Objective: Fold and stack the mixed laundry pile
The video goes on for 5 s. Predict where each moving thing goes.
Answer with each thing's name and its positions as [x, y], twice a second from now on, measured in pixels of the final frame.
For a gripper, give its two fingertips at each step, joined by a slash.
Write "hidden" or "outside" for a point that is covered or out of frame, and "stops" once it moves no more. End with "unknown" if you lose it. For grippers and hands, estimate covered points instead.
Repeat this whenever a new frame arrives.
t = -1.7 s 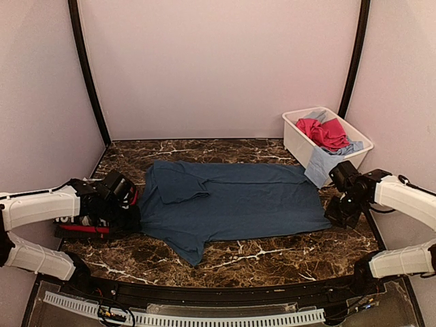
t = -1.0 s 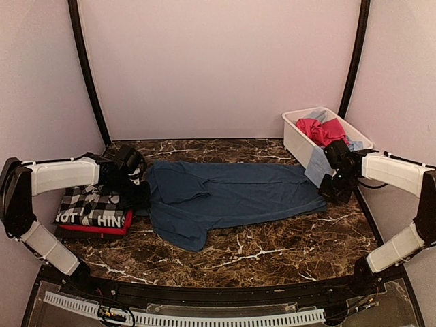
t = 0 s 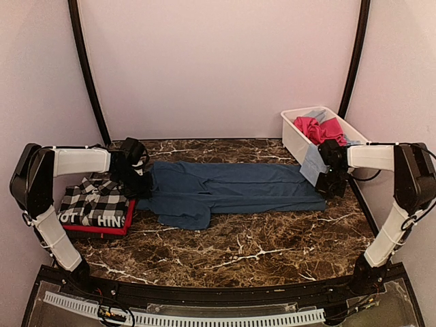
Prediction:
robot's left gripper: [149, 196]/[150, 196] [147, 191]/[148, 191] [147, 192]/[148, 192] [139, 189]/[150, 185] [130, 188]/[145, 183] [150, 225]/[158, 223] [153, 223]/[160, 221] [154, 217]/[161, 215] [158, 217]/[160, 216] [154, 212]/[155, 211] [160, 171]/[161, 171]
robot's right gripper: [325, 196]/[326, 196] [324, 189]/[324, 189] [319, 188]/[323, 190] [315, 171]/[336, 181] [311, 177]/[333, 185] [273, 197]/[287, 199] [226, 208]/[239, 209] [200, 221]/[213, 221] [199, 226]/[204, 226] [203, 217]/[203, 217] [209, 167]/[209, 167]

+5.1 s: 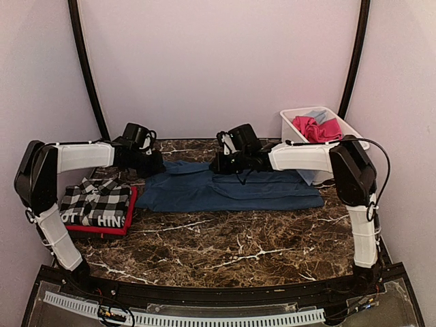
dark blue T-shirt: [227, 187] [227, 187] [227, 187] [227, 187] [227, 187] [226, 189] [228, 201] [231, 215] [232, 216] [233, 217] [224, 217]
robot's left gripper: [164, 169]/[165, 169] [163, 164]/[164, 164] [161, 162]/[166, 160] [155, 170]/[170, 165] [167, 196]/[182, 193] [163, 186]/[177, 182] [163, 182]/[177, 181] [188, 165]/[200, 167] [180, 169]/[181, 169] [183, 187]/[184, 187] [199, 169]/[200, 169]
robot's right gripper: [210, 168]/[211, 168] [211, 164]/[211, 164] [210, 165]/[215, 165] [242, 153]/[260, 152] [250, 187]/[267, 184] [246, 195]/[262, 192] [221, 237]/[238, 232] [254, 219]/[271, 216] [269, 214]/[272, 213] [267, 223]/[267, 223] [236, 244]/[237, 243]

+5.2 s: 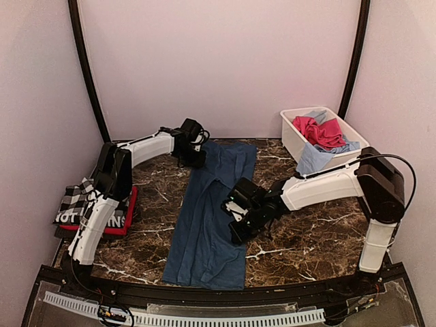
robot's left gripper: [197, 165]/[202, 166] [178, 163]/[189, 165] [192, 259]/[202, 265] [198, 271]/[208, 274] [199, 274]/[208, 276] [198, 277]/[207, 278] [201, 280]/[202, 281] [205, 292]/[205, 293] [205, 294]/[208, 295] [184, 280]/[194, 282] [177, 287]/[189, 289]
robot's right gripper: [233, 241]/[235, 240] [237, 211]/[245, 209] [233, 260]/[239, 254] [234, 294]/[240, 286] [237, 290]/[242, 283] [233, 290]/[239, 282] [236, 287]/[237, 286] [240, 293]/[241, 293] [246, 292]/[246, 291] [241, 301]/[251, 285] [237, 282]/[249, 269]

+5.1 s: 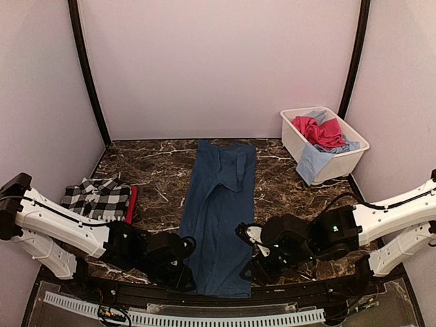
dark blue T-shirt: [217, 222] [217, 222] [217, 222] [217, 222] [217, 222] [218, 223] [218, 223] [218, 223] [218, 223] [219, 219] [223, 204]
robot's left gripper: [183, 286]/[196, 288] [213, 292]/[224, 299] [182, 225]/[191, 225] [198, 200]/[202, 200] [217, 210]/[222, 210] [214, 206]/[221, 207] [206, 197]/[213, 197] [201, 197]/[210, 197] [198, 200]/[207, 200] [203, 204]/[211, 203] [200, 183]/[211, 180]
robot's right gripper: [241, 276]/[253, 264] [246, 260]/[259, 250] [240, 222]/[252, 217] [240, 183]/[248, 182] [237, 169]/[247, 169] [236, 163]/[250, 163] [252, 166]/[252, 166] [253, 163]/[259, 163] [235, 173]/[244, 173] [235, 175]/[242, 174] [235, 155]/[247, 155]

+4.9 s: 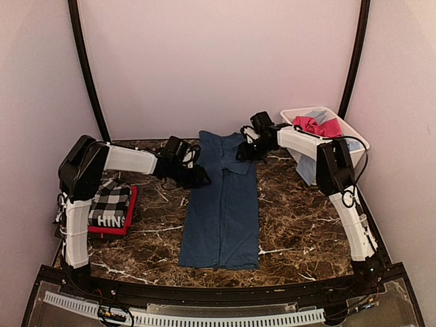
dark blue T-shirt: [223, 204] [223, 204] [223, 204] [223, 204] [223, 204] [225, 210] [227, 210] [227, 199] [227, 188] [227, 180] [227, 180]
robot's left gripper: [202, 185]/[212, 183] [181, 170]/[196, 167] [170, 251]/[181, 252] [169, 264]/[179, 264] [179, 265]/[187, 265] [185, 274]/[185, 274] [190, 273]/[191, 273] [193, 234]/[194, 234] [200, 186]/[201, 186] [198, 181]/[200, 181] [181, 162]/[194, 158]
robot's right gripper: [236, 158]/[246, 158] [251, 135]/[263, 135] [264, 237]/[275, 236] [253, 260]/[265, 260] [246, 264]/[254, 264] [258, 271]/[259, 271] [265, 267]/[266, 267] [263, 233]/[264, 233] [256, 184]/[256, 184] [251, 175]/[253, 175] [255, 149]/[267, 151]

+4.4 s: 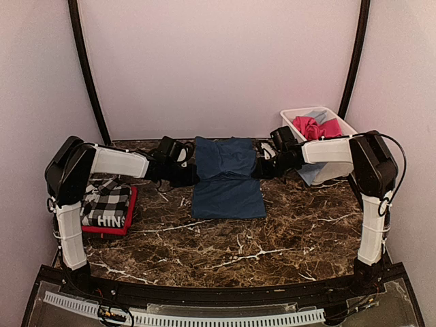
dark blue T-shirt: [227, 180] [227, 180] [227, 180] [227, 180] [227, 180] [227, 180] [227, 180] [226, 188] [225, 202] [225, 203] [225, 195]
robot's left gripper: [199, 180]/[199, 180] [186, 167]/[198, 164] [200, 196]/[212, 195] [210, 217]/[220, 212] [192, 214]/[202, 209] [185, 217]/[193, 214] [192, 219]/[196, 218] [193, 222]/[194, 221] [186, 257]/[187, 257] [186, 221]/[186, 221] [189, 180]/[189, 180]
robot's right gripper: [253, 175]/[253, 175] [250, 160]/[261, 161] [246, 181]/[255, 183] [237, 207]/[244, 211] [251, 206]/[258, 208] [259, 216]/[267, 217] [257, 214]/[262, 215] [260, 219]/[261, 219] [267, 253]/[268, 253] [268, 212]/[269, 212] [258, 175]/[258, 176]

